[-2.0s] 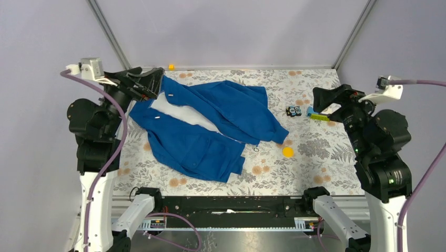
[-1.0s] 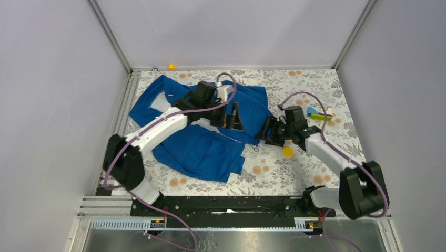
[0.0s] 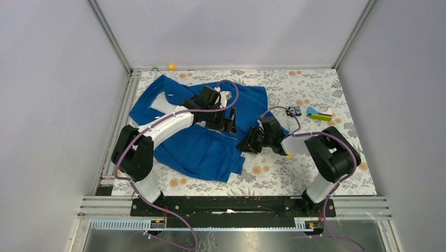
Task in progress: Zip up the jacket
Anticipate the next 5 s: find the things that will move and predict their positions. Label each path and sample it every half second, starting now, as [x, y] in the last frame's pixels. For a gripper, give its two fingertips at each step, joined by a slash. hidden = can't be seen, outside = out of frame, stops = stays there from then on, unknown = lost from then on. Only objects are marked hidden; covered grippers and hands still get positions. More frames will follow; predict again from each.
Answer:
robot's left gripper: [220, 129]/[236, 132] [220, 140]/[233, 139] [225, 156]/[234, 154] [228, 157]/[230, 156] [228, 157]/[229, 157] [226, 158]/[230, 156] [225, 151]/[230, 149] [224, 156]/[226, 153] [228, 152]/[229, 149] [230, 154]/[232, 151] [232, 153]/[232, 152]
robot's right gripper: [236, 147]/[240, 149] [233, 153]/[233, 153] [232, 158]/[232, 158] [235, 151]/[243, 152] [236, 151]/[241, 151] [233, 152]/[233, 152] [230, 148]/[230, 148] [229, 141]/[229, 141] [228, 147]/[228, 147] stops

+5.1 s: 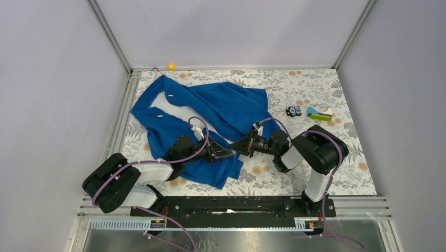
robot's left gripper: [232, 152]/[232, 152] [231, 156]/[231, 156] [231, 160]/[231, 160] [231, 160]/[231, 160] [231, 160]/[232, 160] [232, 159]/[232, 159] [231, 159]/[231, 159] [230, 160]/[230, 160] [230, 159]/[230, 159] [226, 152]/[226, 152] [224, 144]/[224, 144]
robot's right gripper: [228, 146]/[228, 146] [232, 146]/[233, 149] [242, 141]/[249, 142] [252, 147]/[258, 149] [254, 145]/[259, 145] [250, 149]/[260, 146] [247, 144]/[251, 142] [247, 143]/[248, 143] [242, 138]/[242, 138] [232, 134]/[232, 134] [231, 131]/[231, 131]

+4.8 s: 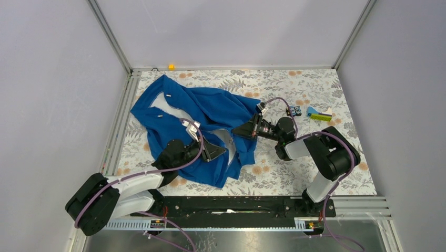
robot's left gripper: [225, 148]/[225, 148] [228, 143]/[228, 143] [230, 149]/[230, 149] [222, 160]/[222, 160] [222, 160]/[222, 160] [222, 161]/[222, 161] [222, 161]/[222, 161] [224, 157]/[224, 157] [224, 151]/[224, 152] [224, 151]/[225, 151] [234, 150]/[234, 150]
robot's right gripper: [231, 131]/[231, 131] [231, 134]/[231, 134] [231, 146]/[233, 145] [243, 150]/[256, 147] [253, 136]/[268, 133] [234, 162]/[243, 156] [231, 160]/[240, 155] [236, 152]/[236, 152] [231, 149]/[231, 149] [227, 146]/[227, 146] [232, 140]/[232, 140]

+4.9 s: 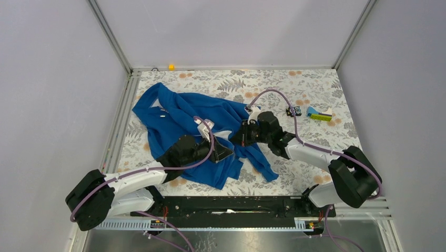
robot's left gripper: [233, 151]/[233, 151] [228, 150]/[228, 150] [223, 150]/[223, 150] [224, 149]/[224, 149] [225, 149]/[225, 149] [225, 149]/[225, 149] [225, 149]/[225, 149] [225, 149]/[225, 149] [225, 148]/[225, 149] stops

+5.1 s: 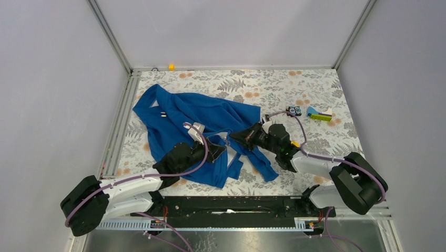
robot's left gripper: [224, 146]/[225, 146] [221, 156]/[221, 156] [220, 166]/[228, 168] [220, 151]/[228, 144] [229, 146]/[232, 142] [232, 143]/[232, 143] [232, 143]/[232, 143] [232, 143]/[232, 143] [230, 146]/[232, 144] [224, 154]/[231, 150] [231, 163]/[236, 155]
robot's right gripper: [230, 135]/[230, 135] [232, 141]/[232, 141] [234, 150]/[234, 150] [233, 153]/[233, 153] [231, 156]/[231, 156] [227, 155]/[236, 153] [230, 157]/[237, 161] [230, 155]/[232, 157] [233, 155]/[233, 155] [244, 141]/[244, 141] [248, 136]/[248, 136]

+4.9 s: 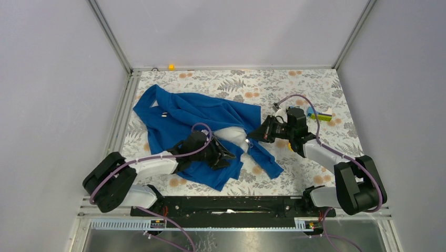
robot's left gripper: [230, 163]/[235, 157] [236, 158]/[240, 150] [237, 161]/[241, 153] [238, 160]/[242, 154] [243, 158]/[245, 154] [235, 162]/[241, 154] [214, 166]/[220, 163] [209, 169]/[221, 161] [211, 171]/[220, 164] [215, 169]/[217, 167] [213, 169]/[214, 169]
robot's right gripper: [248, 135]/[248, 135] [250, 136]/[250, 136] [251, 135]/[251, 135] [251, 136]/[251, 136] [252, 137]/[252, 137] [253, 137]/[253, 137] [254, 137]/[254, 137] [254, 137]/[254, 137] [254, 137]/[254, 137] [254, 137]/[254, 137] [244, 149]/[244, 149]

